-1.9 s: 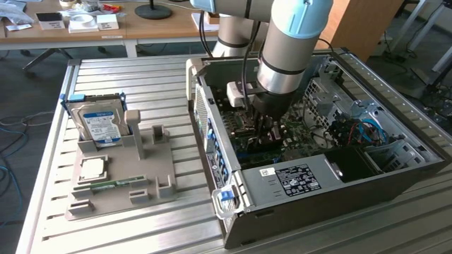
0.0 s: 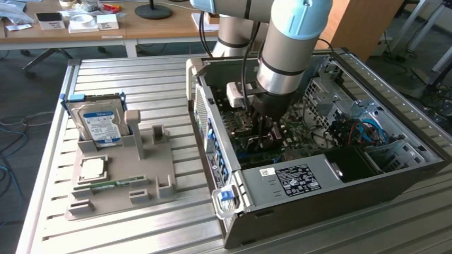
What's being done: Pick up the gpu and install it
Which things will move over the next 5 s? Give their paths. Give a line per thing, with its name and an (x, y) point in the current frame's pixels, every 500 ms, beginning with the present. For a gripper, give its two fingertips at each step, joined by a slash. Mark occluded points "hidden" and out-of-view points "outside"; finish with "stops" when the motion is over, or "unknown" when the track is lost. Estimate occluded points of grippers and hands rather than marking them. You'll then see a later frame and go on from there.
robot gripper: (270, 147)/(266, 134) (271, 145)/(266, 131) (273, 141)/(267, 127) (274, 138)/(268, 125) (274, 137)/(268, 123) (275, 134)/(269, 120) (276, 130)/(270, 117) (277, 127)/(271, 114) (278, 125)/(272, 111) stops

